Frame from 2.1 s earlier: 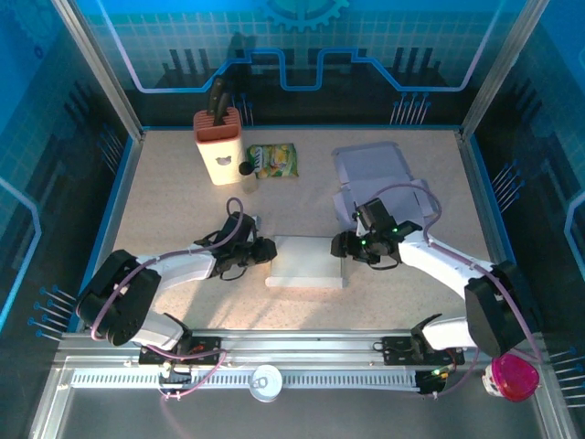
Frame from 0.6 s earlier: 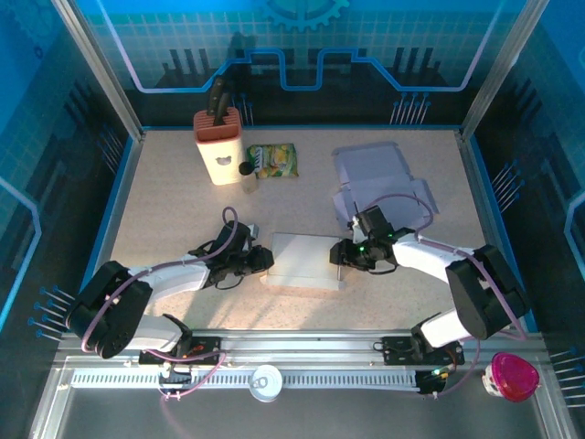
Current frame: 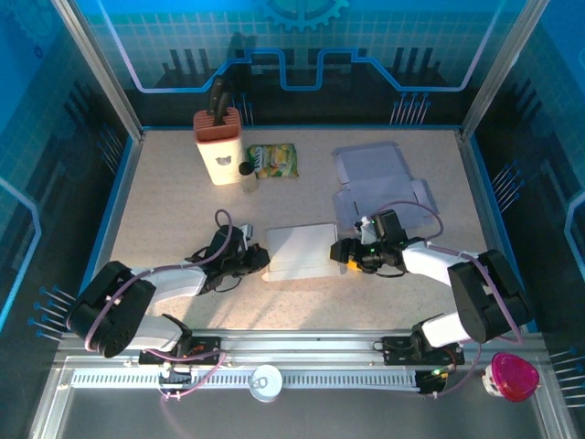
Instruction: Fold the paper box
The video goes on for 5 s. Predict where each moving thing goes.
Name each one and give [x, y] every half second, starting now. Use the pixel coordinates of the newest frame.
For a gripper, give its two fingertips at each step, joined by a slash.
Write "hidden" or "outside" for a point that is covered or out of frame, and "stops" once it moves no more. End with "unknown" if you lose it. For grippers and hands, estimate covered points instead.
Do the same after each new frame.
white paper box: [302, 252] [300, 244] [301, 239] [305, 234] [309, 234] [305, 243] [298, 255] stops
robot's left gripper: [267, 258]/[268, 258] [267, 255]/[268, 254] [266, 255]/[277, 255] [292, 256]/[301, 270] [295, 246]/[302, 261] [302, 249]/[305, 257] [293, 255]/[297, 263] [287, 261]/[290, 267] [285, 255]/[290, 263] [286, 251]/[291, 260] [289, 251]/[292, 257]
robot's right gripper: [330, 256]/[346, 263] [319, 247]/[326, 252] [319, 241]/[322, 245] [325, 235]/[328, 241] [331, 235]/[333, 242] [334, 231]/[338, 246] [373, 221]/[377, 237] [335, 256]/[347, 269] [319, 249]/[329, 262] [313, 243]/[322, 256] [326, 235]/[335, 246]

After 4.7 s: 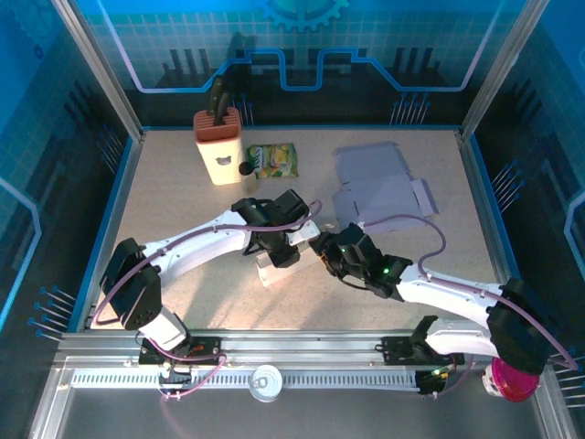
robot's left gripper: [286, 250]/[291, 259] [290, 253]/[293, 259] [292, 257]/[294, 263] [292, 257]/[294, 263] [292, 257]/[294, 262] [292, 257]/[294, 263] [292, 257]/[294, 262] [292, 256]/[294, 262] [292, 254]/[294, 262] [289, 246]/[295, 258] [285, 237]/[295, 251]
robot's right gripper: [312, 242]/[320, 253] [355, 208]/[363, 216] [340, 223]/[350, 224] [331, 234]/[339, 233] [333, 235]/[338, 234] [334, 238]/[339, 237] [334, 236]/[338, 235] [335, 235]/[335, 235] [337, 238]/[337, 238] stops

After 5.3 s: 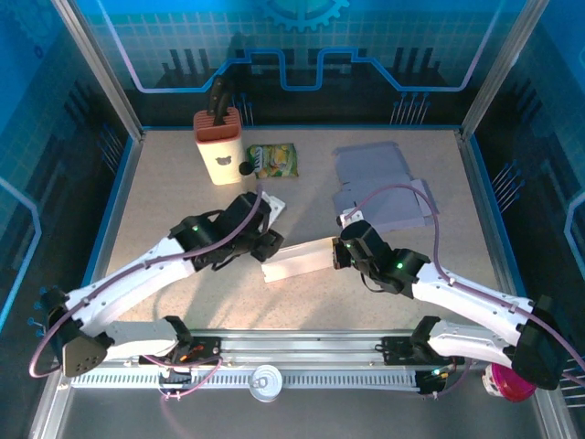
robot's left gripper: [265, 231]/[277, 239] [239, 259]/[252, 264] [249, 254]/[259, 258] [255, 253]/[261, 256] [256, 255]/[258, 256] [259, 255]/[259, 255] stops
robot's right gripper: [338, 240]/[338, 240] [337, 240]/[337, 240] [337, 240]/[337, 240] [337, 240]/[337, 240] [337, 240]/[337, 240] [338, 240]/[338, 240] [339, 240]/[339, 240] [339, 240]/[339, 240] [339, 240]/[339, 240] [338, 241]/[338, 241] [338, 251]/[360, 252]

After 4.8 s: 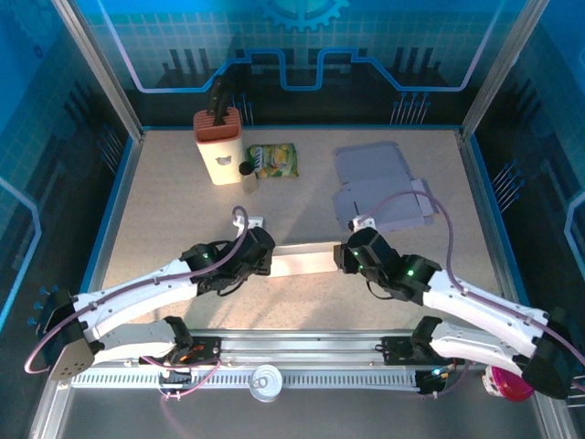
white paper box: [303, 260] [303, 262] [304, 262] [302, 260] [300, 258] [298, 256] [298, 253] [298, 249] [299, 255] stops
robot's left gripper: [263, 253]/[263, 253] [262, 255]/[262, 255] [261, 256]/[262, 256] [259, 258]/[264, 258] [246, 251]/[263, 247] [252, 252]/[261, 248] [256, 250]/[263, 247] [259, 247]/[263, 245] stops
robot's right gripper: [339, 248]/[350, 247] [340, 245]/[355, 260] [337, 241]/[339, 264] [340, 246]/[340, 259] [340, 246]/[340, 256] [338, 244]/[339, 253] [337, 237]/[338, 247] [334, 229]/[335, 239] [336, 229]/[340, 242] [337, 235]/[341, 246] [337, 248]/[341, 260]

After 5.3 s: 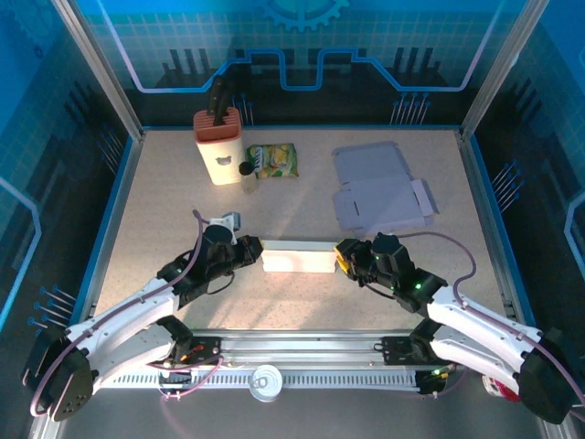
white paper box: [299, 257] [299, 256] [299, 258] [300, 259] [300, 258] [288, 249] [278, 248] [278, 249] [290, 250] [308, 255] [324, 258]
robot's left gripper: [260, 244]/[261, 244] [255, 249]/[262, 247] [260, 246]/[262, 246] [260, 247]/[261, 247] [261, 249]/[261, 249] [252, 257]/[259, 255] [239, 263]/[253, 259] [233, 263]/[248, 259] [242, 252]/[257, 254] [283, 255]/[295, 276] [293, 249]/[300, 275]
robot's right gripper: [336, 248]/[339, 256] [337, 249]/[339, 254] [337, 247]/[339, 253] [338, 244]/[345, 271] [325, 240]/[328, 269] [309, 240]/[309, 252] [299, 244]/[300, 253] [297, 244]/[298, 253] [322, 240]/[323, 249] [342, 249]/[343, 258] [345, 251]/[347, 260]

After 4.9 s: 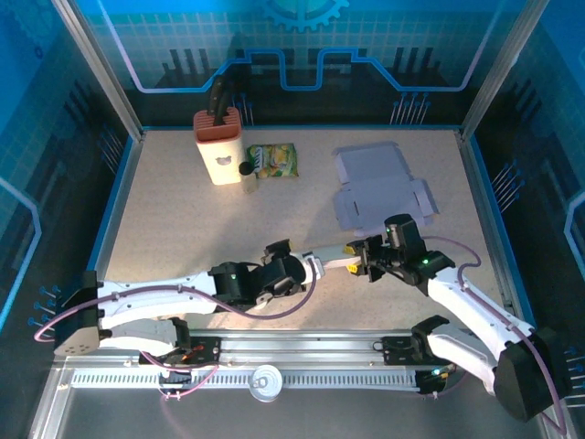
robot's left gripper: [291, 248]/[300, 273] [297, 250]/[302, 272] [298, 265]/[301, 278] [293, 270]/[298, 286] [271, 261]/[293, 268] [266, 259]/[286, 260] [275, 265]/[285, 264] [281, 263]/[283, 262] [278, 258]/[278, 258] [271, 246]/[283, 248] [294, 258]/[303, 279]
robot's right gripper: [345, 252]/[346, 261] [345, 252]/[347, 261] [346, 242]/[348, 262] [348, 233]/[353, 254] [358, 242]/[366, 254] [352, 244]/[368, 254] [344, 249]/[363, 258] [339, 251]/[356, 260] [330, 253]/[345, 260] [334, 241]/[338, 246] [341, 243]/[343, 251]

